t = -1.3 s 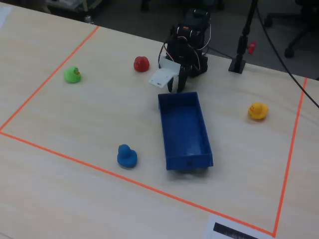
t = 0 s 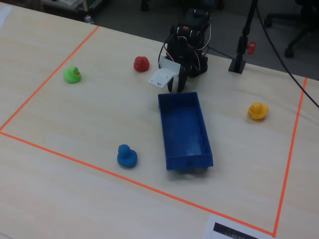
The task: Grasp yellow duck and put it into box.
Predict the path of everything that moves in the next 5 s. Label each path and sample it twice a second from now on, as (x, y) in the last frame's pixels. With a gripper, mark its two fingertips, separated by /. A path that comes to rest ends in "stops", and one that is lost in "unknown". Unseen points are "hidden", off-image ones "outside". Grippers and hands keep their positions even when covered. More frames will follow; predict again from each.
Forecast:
yellow rubber duck: (258, 111) (258, 111) (258, 111) (258, 111) (258, 111) (258, 111) (258, 111) (258, 111) (257, 110) (231, 101) (188, 103)
gripper: (171, 94)/(175, 96) (171, 94)/(175, 96) (171, 94)/(175, 96) (172, 84)/(172, 84) (199, 70)/(221, 73) (246, 93)/(271, 95) (244, 105)/(269, 108) (247, 110)/(270, 113) (250, 111)/(254, 111) (239, 106)/(242, 107) (161, 102)/(163, 103)

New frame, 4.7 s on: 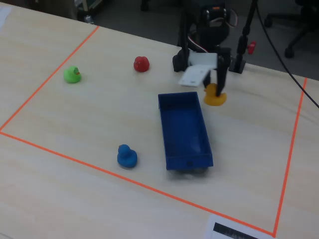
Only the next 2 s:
yellow rubber duck: (215, 96) (171, 109) (183, 111) (183, 128) (183, 128)
gripper: (210, 98)/(213, 98) (168, 109)/(170, 110) (178, 111)/(183, 113) (181, 82)/(196, 84) (173, 96)/(173, 96)

